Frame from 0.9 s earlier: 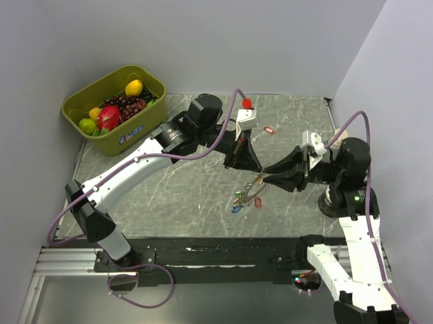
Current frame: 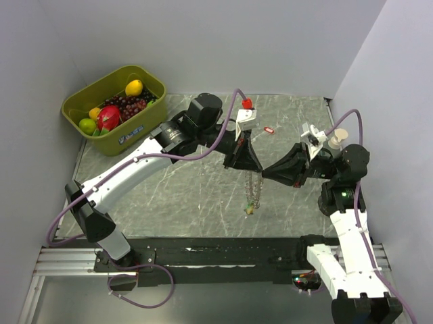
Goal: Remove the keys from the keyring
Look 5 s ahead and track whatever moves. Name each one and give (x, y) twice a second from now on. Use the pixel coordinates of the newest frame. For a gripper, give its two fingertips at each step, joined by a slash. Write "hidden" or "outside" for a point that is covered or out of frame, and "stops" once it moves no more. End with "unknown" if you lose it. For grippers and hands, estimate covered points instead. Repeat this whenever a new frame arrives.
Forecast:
large metal keyring with colored key tags: (254, 189) (253, 188) (256, 191) (258, 189) (256, 193) (258, 199) (257, 198) (256, 198) (254, 205) (253, 203) (256, 198)
key with yellow tag: (261, 180) (260, 179) (261, 181) (263, 181) (263, 182) (261, 190) (264, 195) (263, 194) (264, 196) (262, 193) (262, 191)
robot's left gripper: (261, 169)/(261, 169) (262, 168)/(262, 168) (262, 169)/(262, 169) (260, 159)/(260, 169) (263, 161)/(263, 178) (261, 169)/(261, 183) (262, 178)/(261, 186) (263, 182)/(262, 187) (264, 187)/(264, 187) (262, 188)/(262, 188) (261, 184)/(261, 184)
robot's right gripper: (262, 173)/(262, 172) (262, 176)/(262, 172) (262, 173)/(262, 173) (264, 175)/(264, 175) (264, 179)/(264, 179) (263, 187)/(263, 187) (264, 188)/(264, 188) (264, 189)/(264, 189) (264, 190)/(264, 190) (267, 193)/(269, 188) (266, 192)/(269, 185)

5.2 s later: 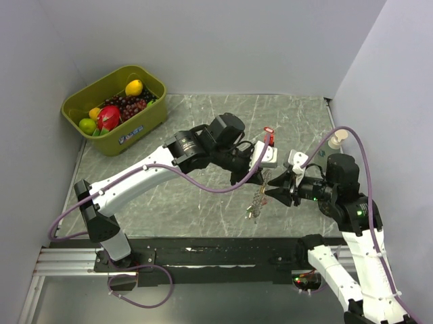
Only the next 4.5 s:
large metal keyring with colored key tags: (260, 195) (260, 192) (255, 194) (255, 191) (249, 189) (238, 184) (224, 162) (213, 152) stops
key with yellow tag: (262, 190) (262, 190) (263, 187) (263, 183) (264, 177) (269, 165) (272, 175) (272, 182) (267, 182) (265, 181)
robot's left gripper: (262, 183)/(262, 183) (262, 182)/(262, 182) (263, 180)/(263, 180) (261, 177)/(261, 177) (262, 174)/(262, 174) (247, 169)/(247, 169) (230, 140)/(230, 140) (212, 140)/(214, 142) (203, 140)/(214, 155) (152, 115)/(173, 130)
robot's right gripper: (264, 191)/(267, 183) (265, 187)/(265, 187) (263, 182)/(263, 182) (260, 182)/(260, 182) (258, 178)/(258, 178) (272, 164)/(272, 164) (276, 174)/(276, 174) (279, 186)/(279, 186) (269, 190)/(281, 178) (288, 158)/(313, 145)

